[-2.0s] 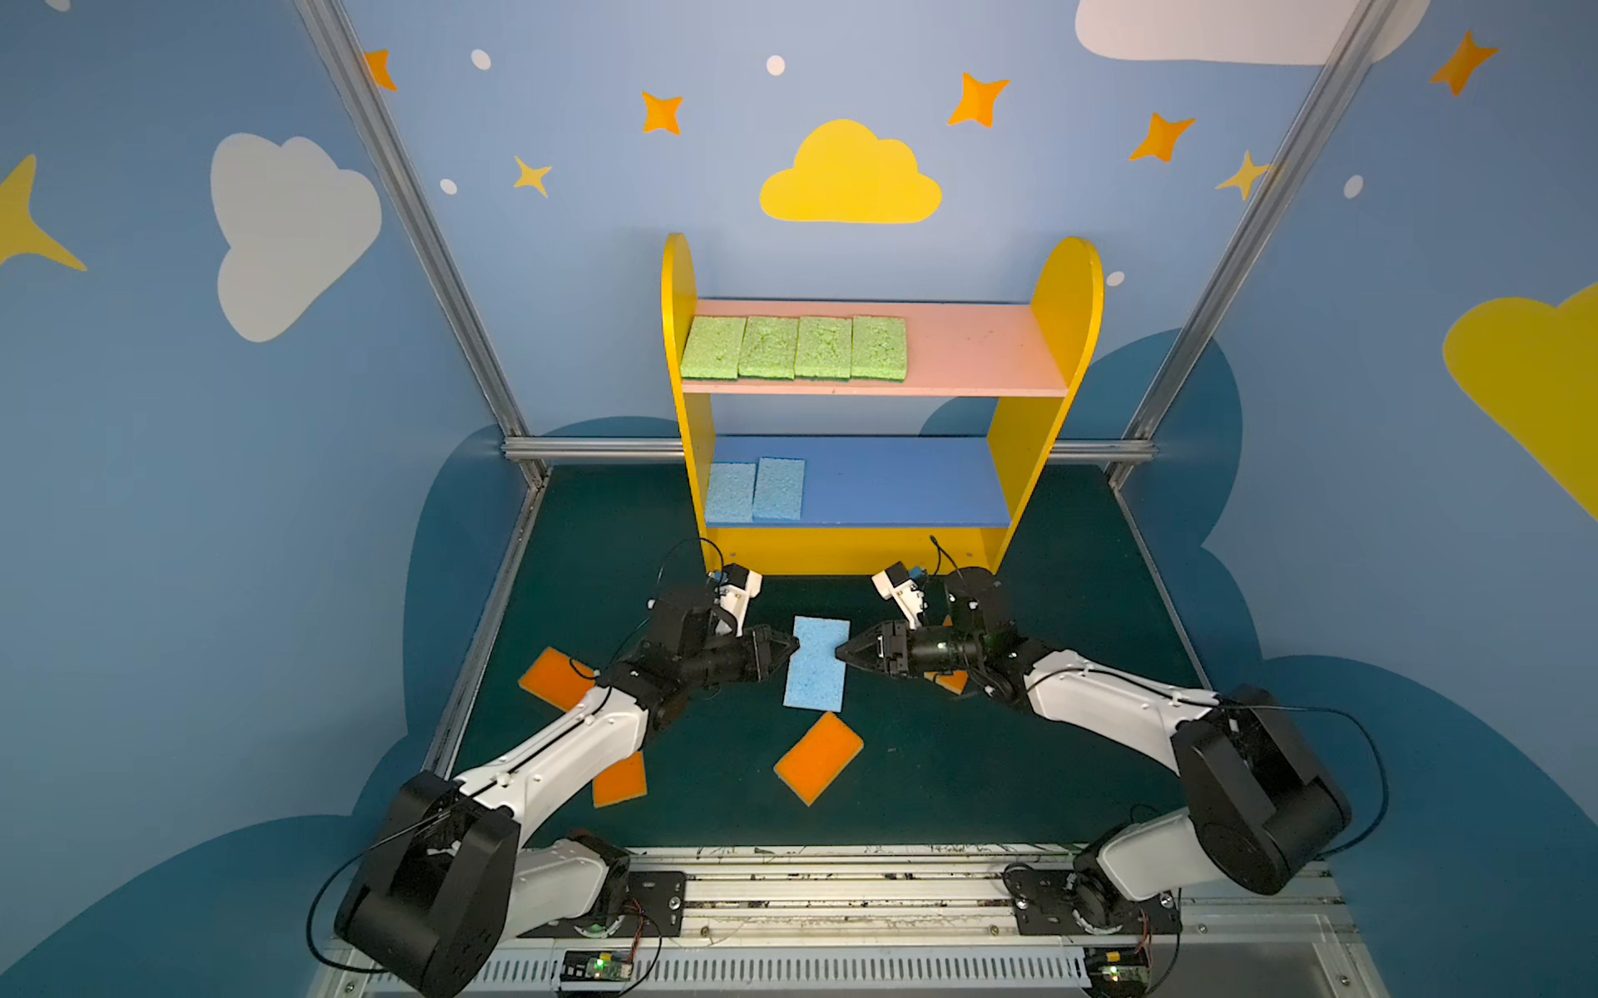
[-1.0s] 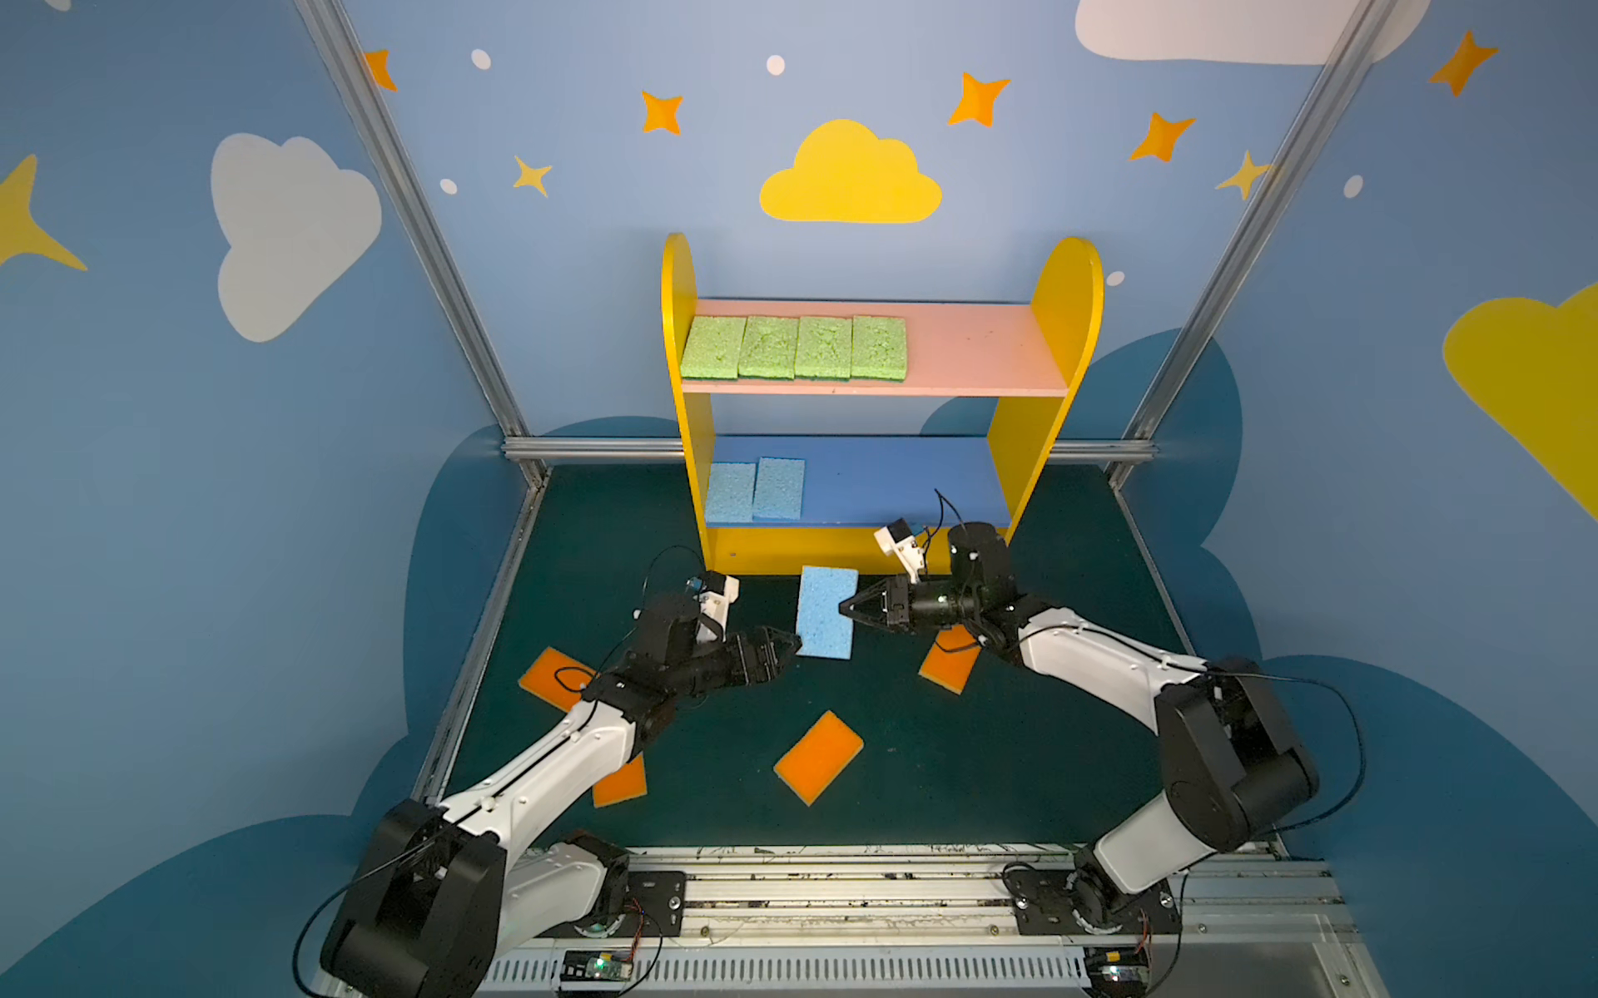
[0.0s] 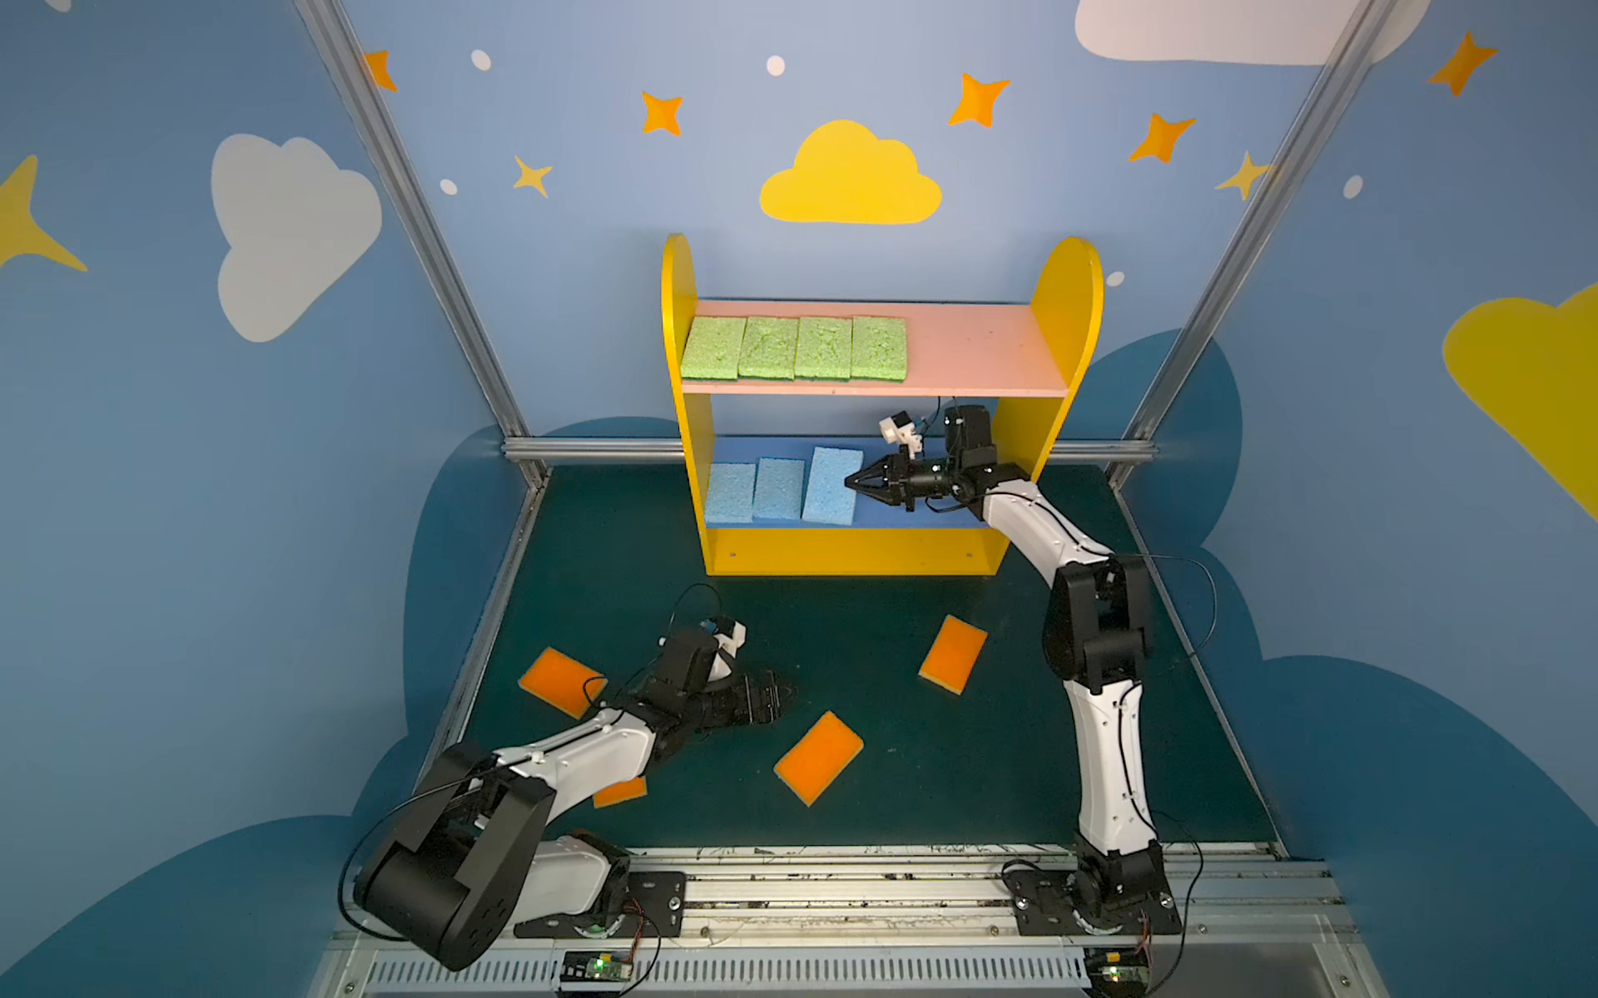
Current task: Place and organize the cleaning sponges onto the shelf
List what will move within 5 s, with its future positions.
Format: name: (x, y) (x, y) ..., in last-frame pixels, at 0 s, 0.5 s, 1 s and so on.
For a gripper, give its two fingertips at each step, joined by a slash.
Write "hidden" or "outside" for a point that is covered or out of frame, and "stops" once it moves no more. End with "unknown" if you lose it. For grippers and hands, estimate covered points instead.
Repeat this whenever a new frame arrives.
left gripper: (796, 681)/(791, 704) (797, 681)/(793, 704) (799, 681)/(794, 704) (799, 683)/(794, 705) (799, 686)/(794, 709) (799, 691)/(794, 713) (798, 700)/(793, 720) (791, 721)/(786, 740) (784, 742)/(779, 760) (779, 767)/(774, 785) (792, 794)/(786, 811)
right gripper: (844, 479)/(846, 484) (846, 473)/(849, 481) (837, 470)/(845, 483) (842, 467)/(859, 488) (862, 467)/(878, 484) (867, 469)/(882, 483) (857, 481)/(872, 494) (872, 516)/(886, 529) (887, 551)/(900, 565) (900, 591)/(913, 605) (909, 640)/(921, 653)

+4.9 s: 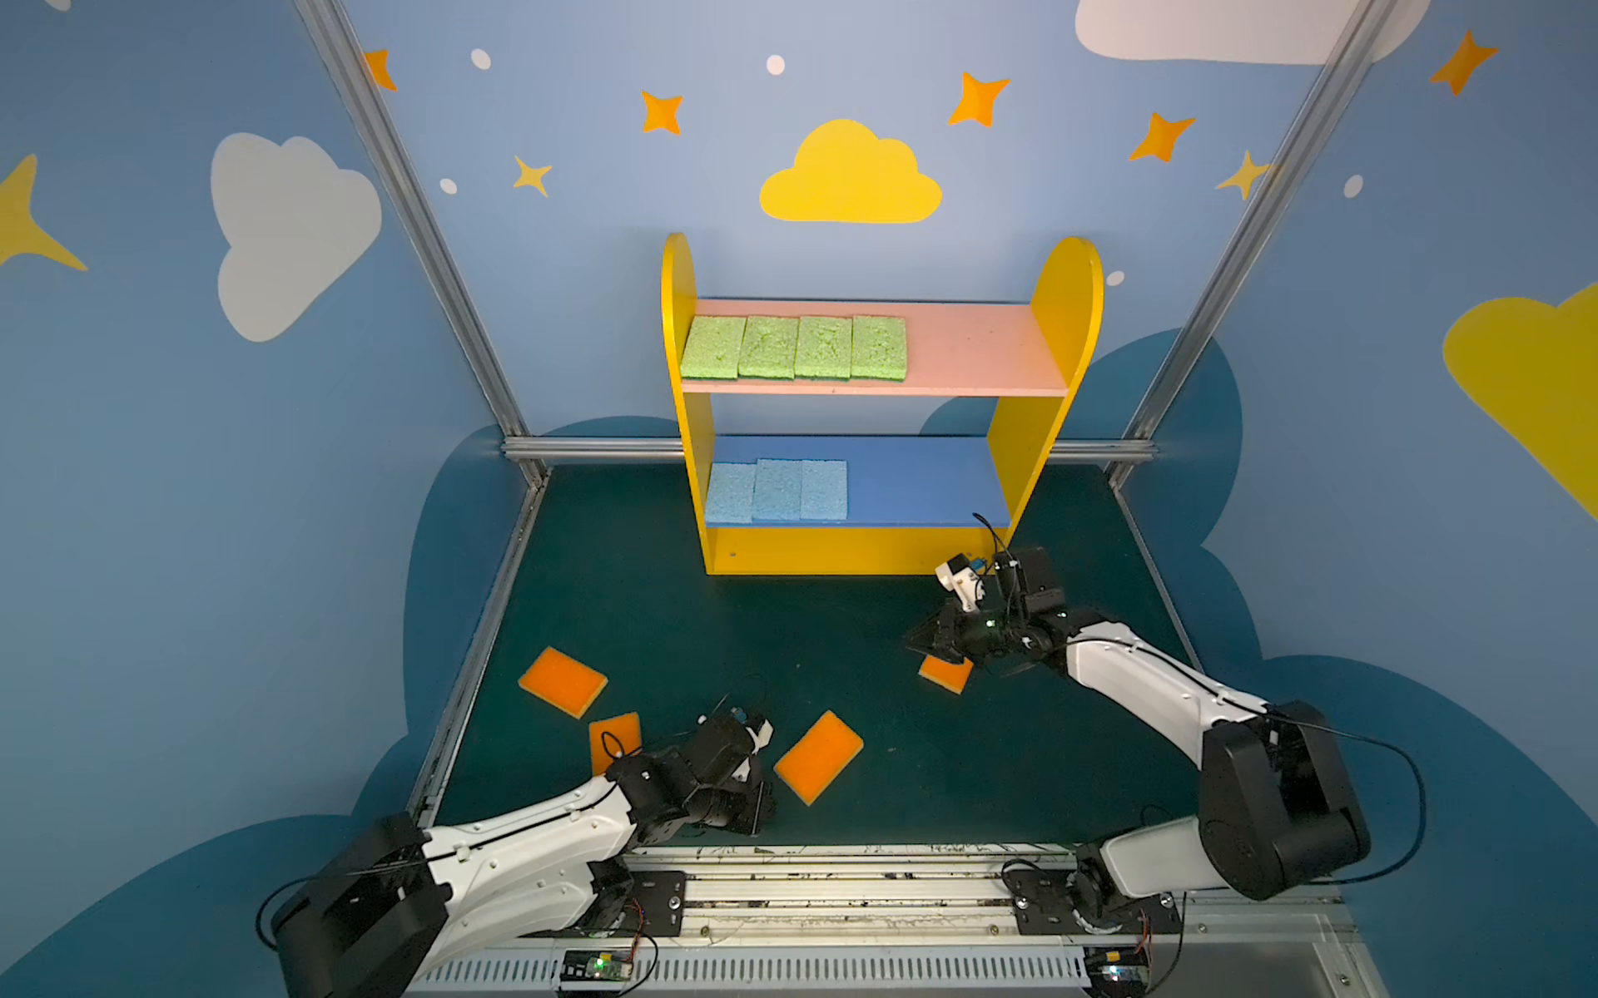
orange sponge: (819, 756) (844, 726) (855, 711) (856, 709) (856, 709) (852, 704) (821, 664) (788, 625) (762, 591) (742, 574) (730, 571)
left gripper: (776, 803)/(772, 821) (853, 755)/(845, 771) (878, 730)/(866, 747) (850, 723)/(842, 741) (845, 719)/(838, 734) (839, 709)/(834, 727) (783, 732)/(778, 752) (767, 734)/(764, 753) (759, 729)/(758, 749) stops
right gripper: (906, 639)/(919, 651) (921, 644)/(931, 658) (913, 666)/(921, 681) (884, 691)/(895, 706) (869, 699)/(877, 709) (864, 694)/(867, 702) (834, 659)/(836, 666) (800, 620)/(803, 627) (775, 587)/(777, 595) (755, 572)/(757, 579) (743, 565)/(753, 580)

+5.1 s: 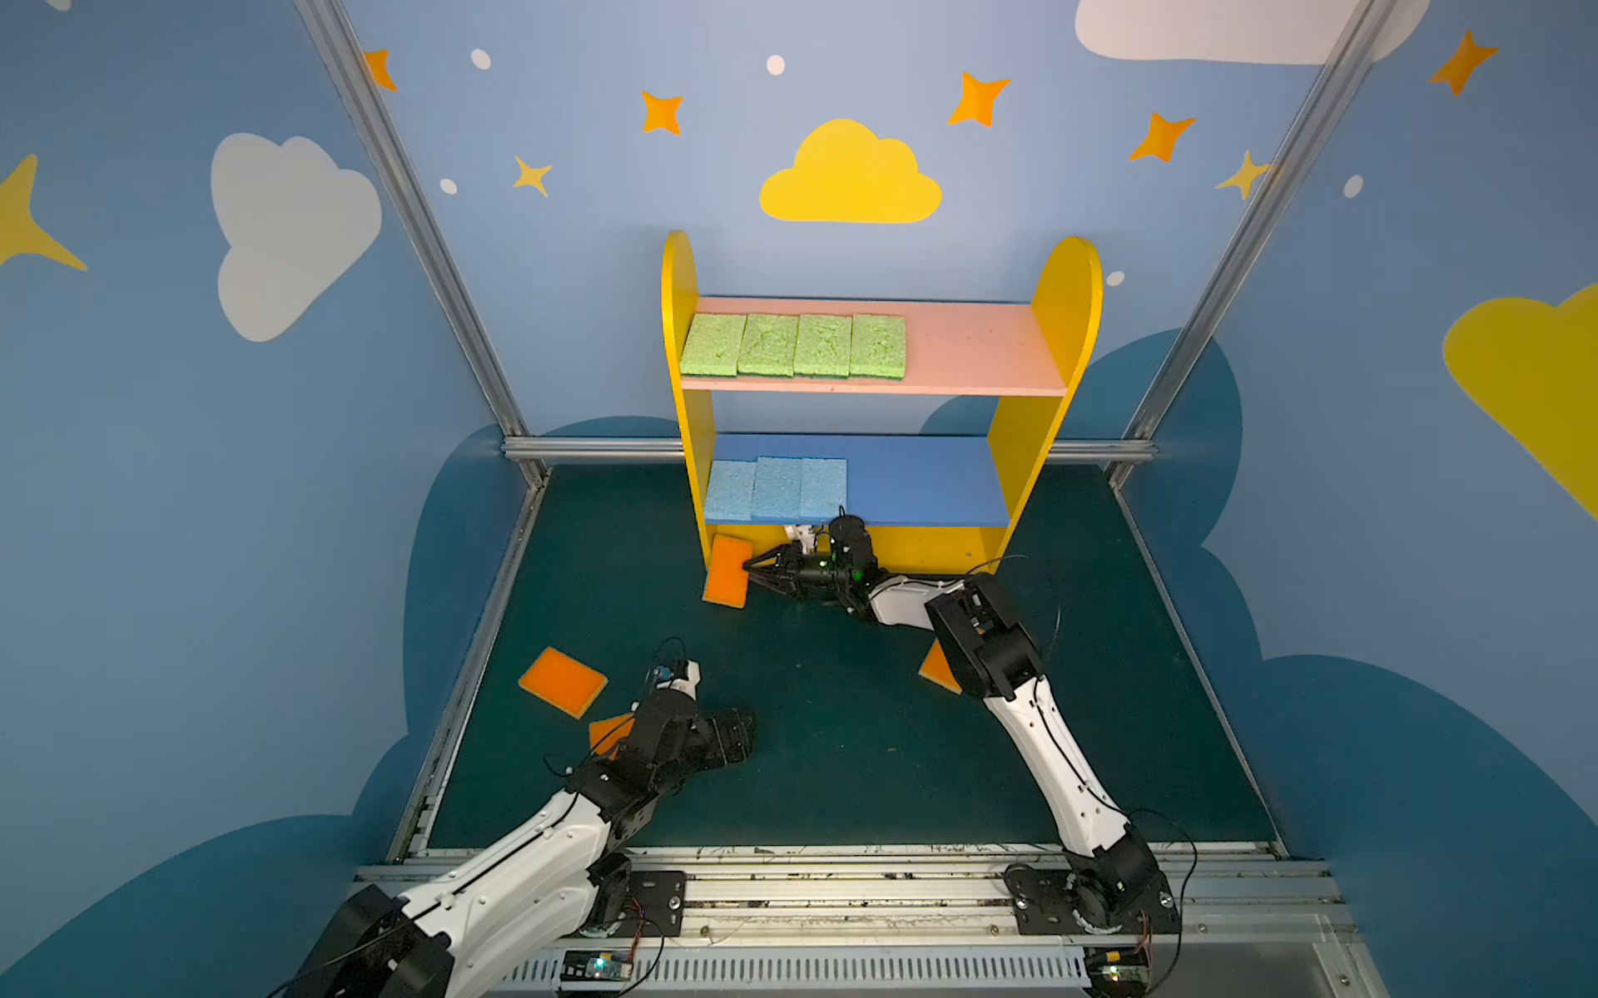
orange sponge: (729, 571) (732, 576) (732, 576) (732, 575) (732, 568) (732, 561) (732, 551) (733, 549) (734, 546) stops
left gripper: (754, 724)/(754, 744) (739, 711)/(742, 731) (729, 691)/(734, 711) (732, 649)/(737, 669) (734, 621)/(739, 640) (737, 594)/(742, 611) (732, 576)/(739, 594) (730, 576)/(738, 594) (729, 576)/(737, 594) (729, 580)/(737, 597) (732, 564)/(739, 579)
right gripper: (742, 564)/(754, 581) (779, 564)/(787, 581) (824, 581)/(834, 599) (838, 562)/(851, 583) (846, 557)/(859, 578) stops

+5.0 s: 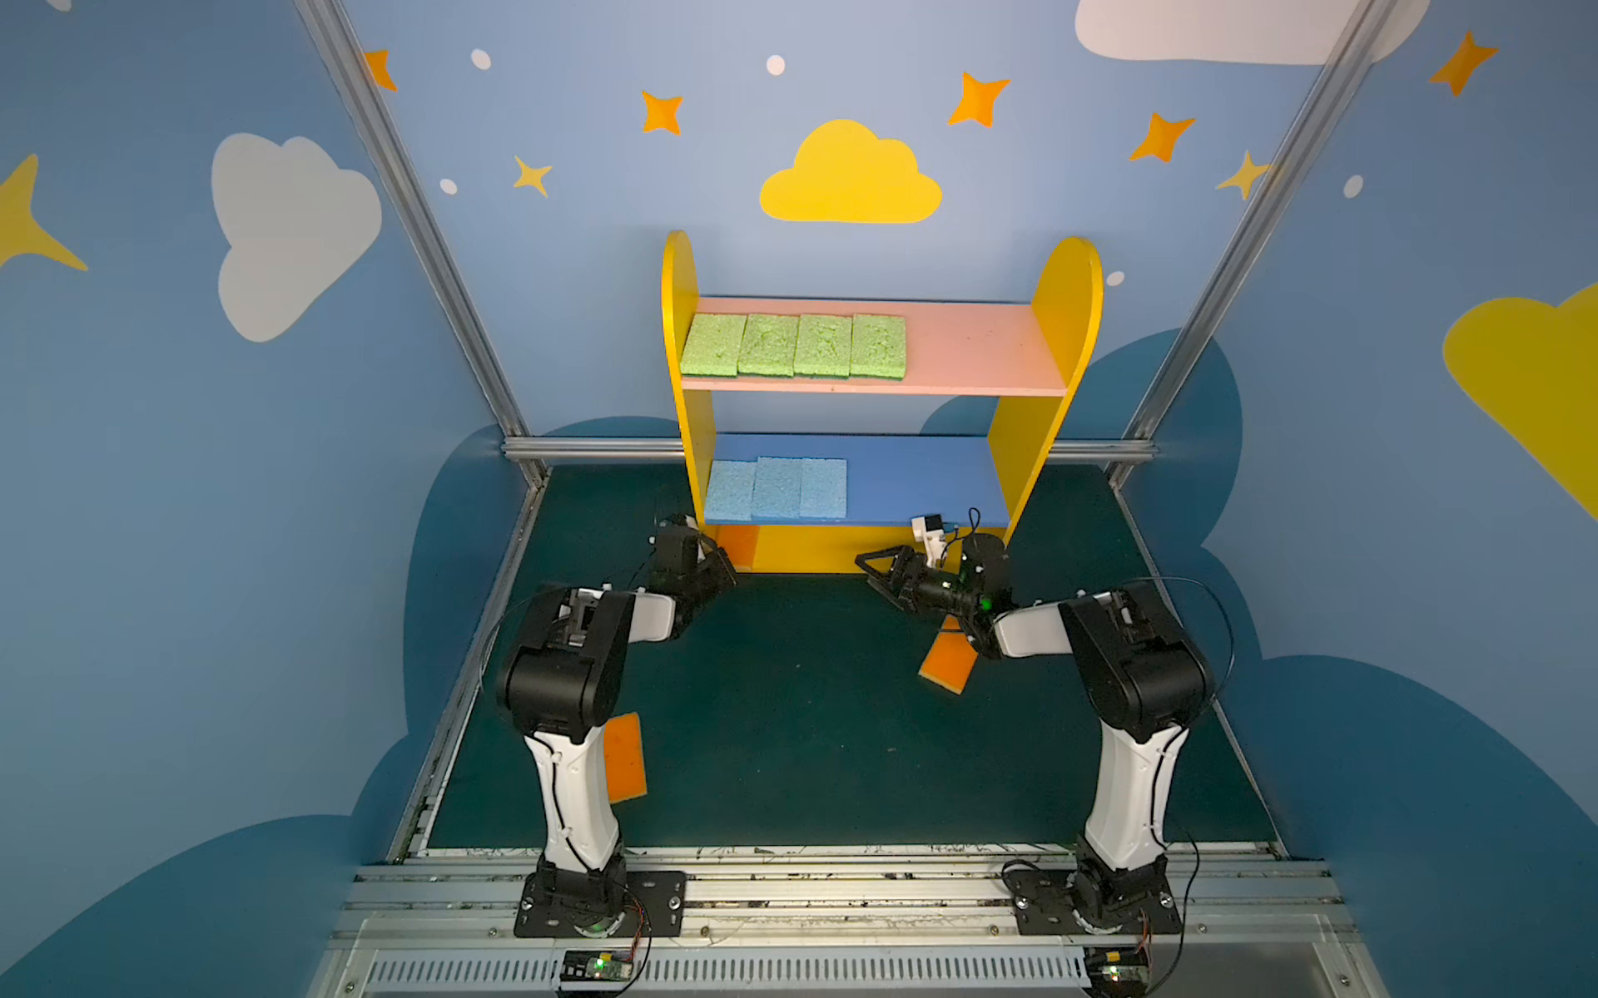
orange sponge: (617, 758) (617, 758) (617, 758) (617, 758) (674, 738) (752, 710) (819, 686) (819, 686) (824, 685) (831, 685) (838, 684)
left gripper: (732, 564)/(739, 579) (737, 564)/(742, 581) (713, 632)/(719, 651) (690, 700)/(695, 720) (732, 697)/(734, 718) (797, 667)/(796, 690) (837, 646)/(833, 670) (788, 673)/(787, 691) (790, 683)/(789, 699) (802, 688)/(800, 704) (813, 693)/(811, 708)
right gripper: (856, 559)/(866, 579) (856, 559)/(869, 581) (843, 571)/(856, 591) (830, 583)/(842, 601) (850, 596)/(862, 613) (881, 610)/(892, 625) (904, 632)/(914, 647) (876, 679)/(884, 691) stops

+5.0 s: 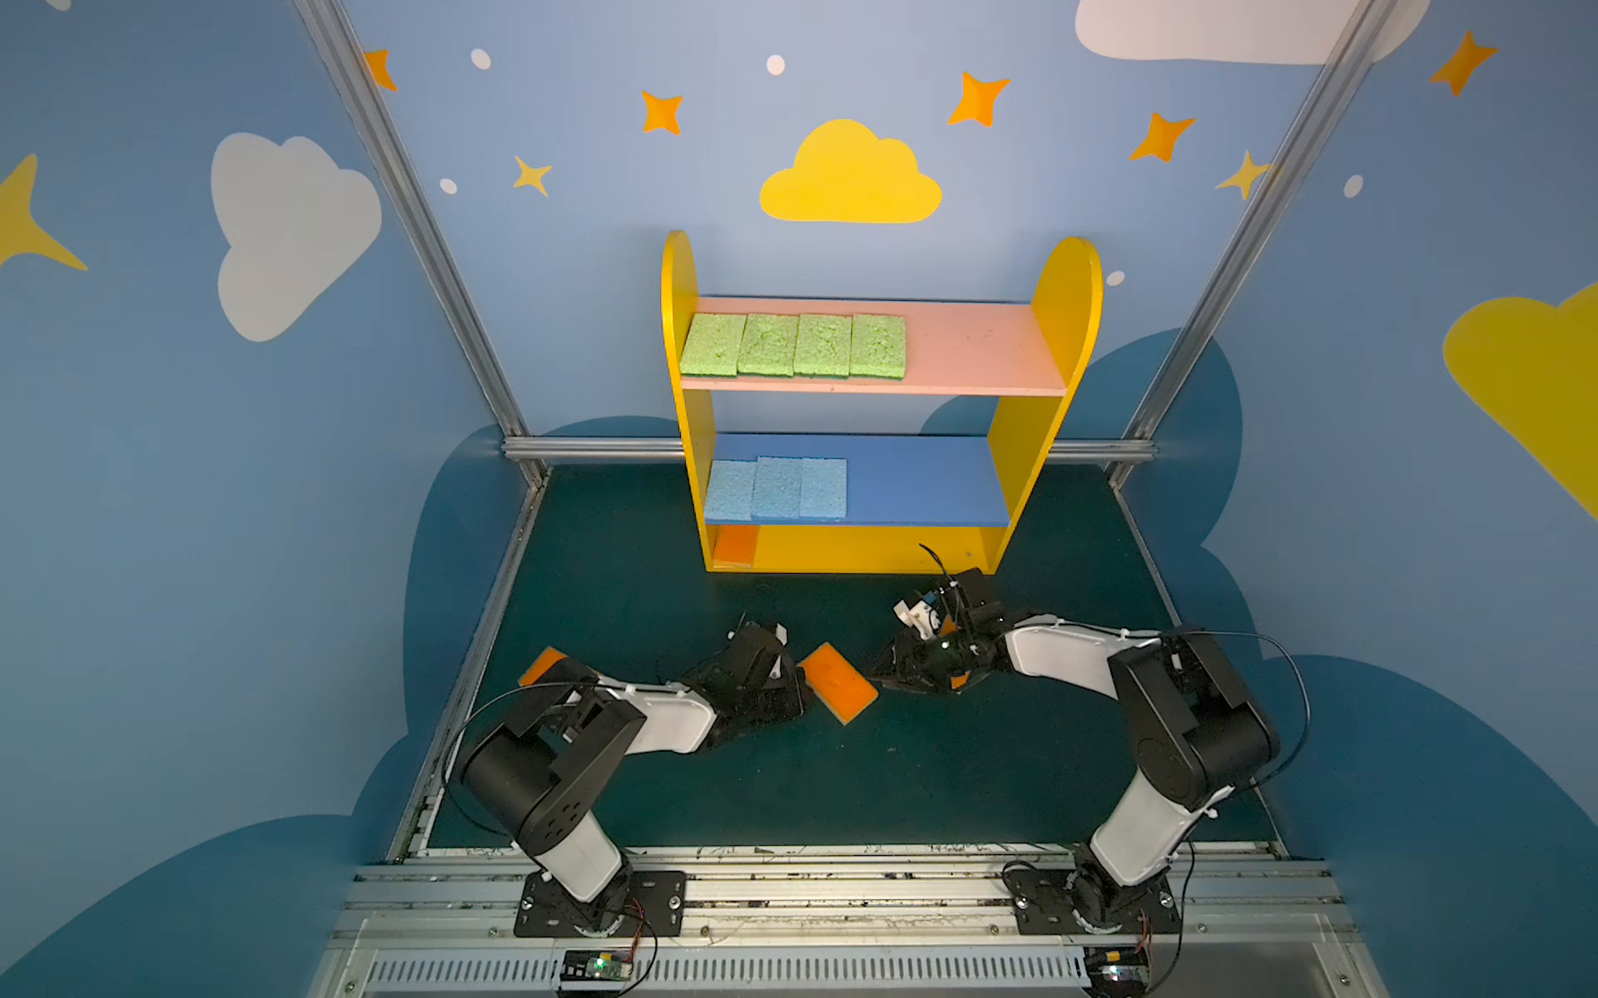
orange sponge: (839, 684) (836, 682) (826, 666) (814, 625) (803, 576) (800, 551) (789, 538) (778, 535) stops
left gripper: (814, 694)/(811, 709) (810, 695)/(808, 711) (791, 689)/(790, 708) (759, 684)/(760, 705) (734, 697)/(737, 720) (735, 701)/(737, 724) (737, 701)/(739, 724) (738, 701)/(741, 724) (739, 701)/(742, 724) (722, 676)/(727, 697) (705, 651)/(712, 671)
right gripper: (871, 674)/(881, 686) (861, 687)/(872, 697) (859, 680)/(863, 688) (844, 642)/(846, 650) (827, 594)/(829, 601) (817, 572)/(820, 579) (807, 563)/(812, 571) (796, 560)/(803, 569) (784, 561)/(802, 579) (798, 573)/(814, 590) (811, 584)/(827, 602)

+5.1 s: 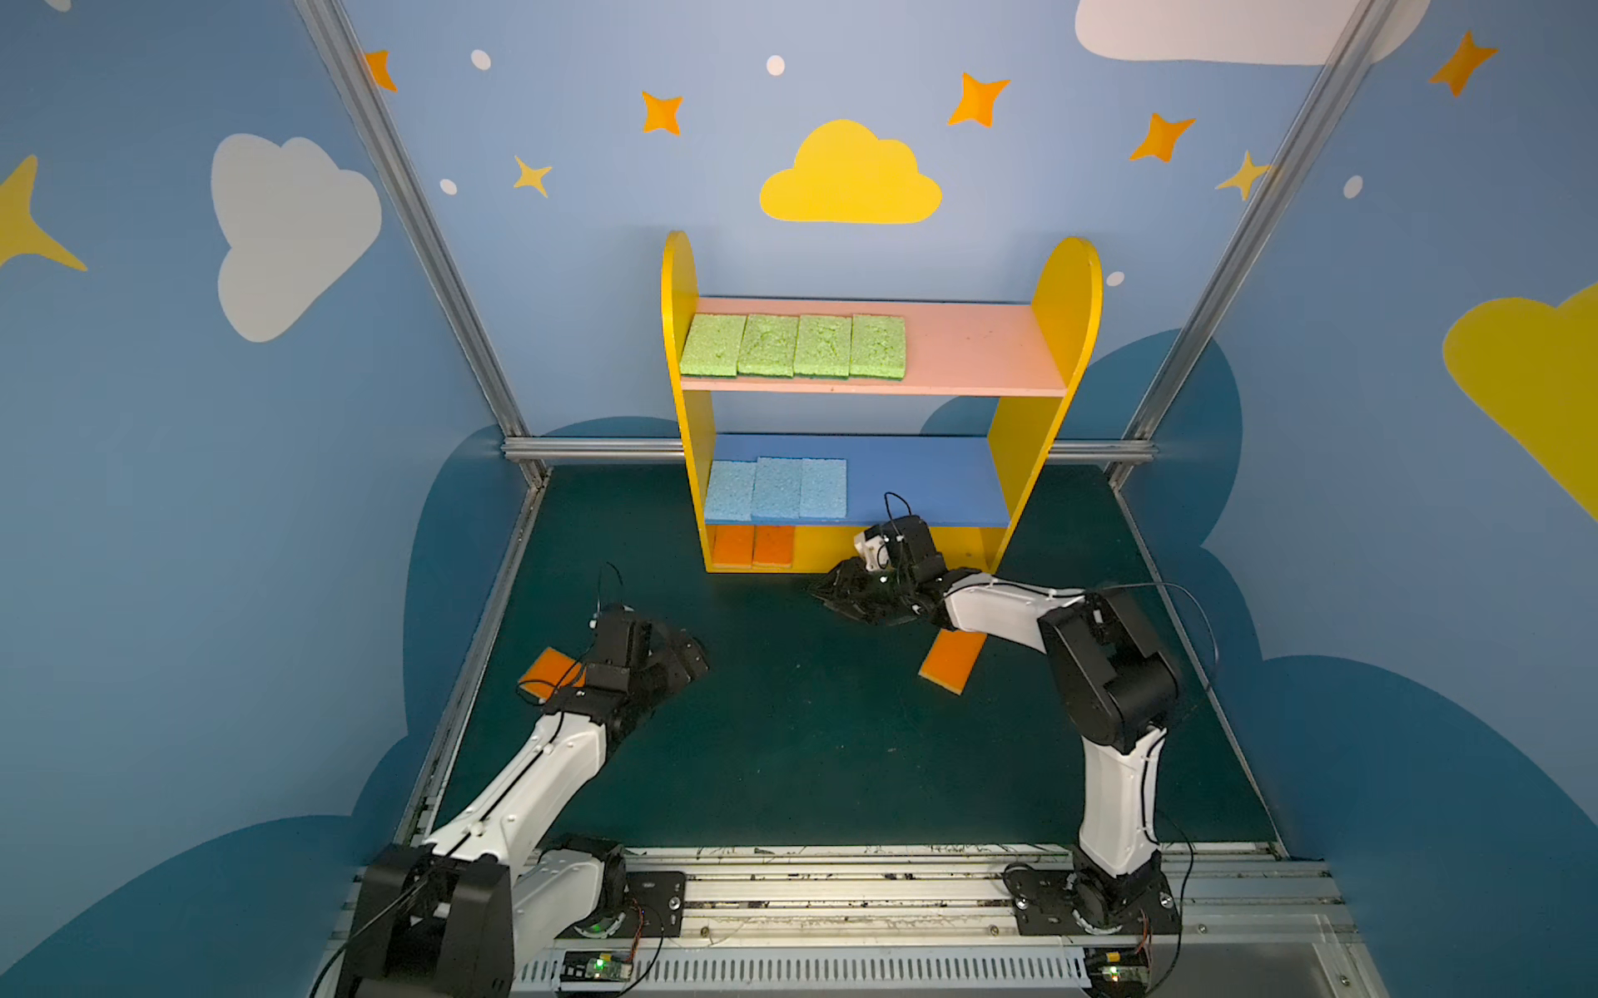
orange sponge: (562, 681) (562, 681) (562, 681) (636, 678) (710, 674) (784, 671) (784, 671) (784, 671) (779, 671) (793, 633) (806, 583)
left gripper: (702, 646)/(709, 666) (642, 596)/(652, 614) (604, 614)/(607, 631) (668, 611)/(671, 632) (732, 609)/(735, 633) (796, 606)/(799, 634) (747, 666)/(752, 689) (734, 676)/(742, 699) (724, 674)/(732, 696) stops
right gripper: (814, 586)/(829, 604) (822, 566)/(836, 586) (826, 569)/(842, 589) (834, 596)/(848, 615) (841, 624)/(855, 640) (849, 651)/(861, 666) (807, 686)/(822, 699) (794, 676)/(811, 691) (796, 684)/(802, 691) (810, 643)/(814, 651) (822, 595)/(825, 603)

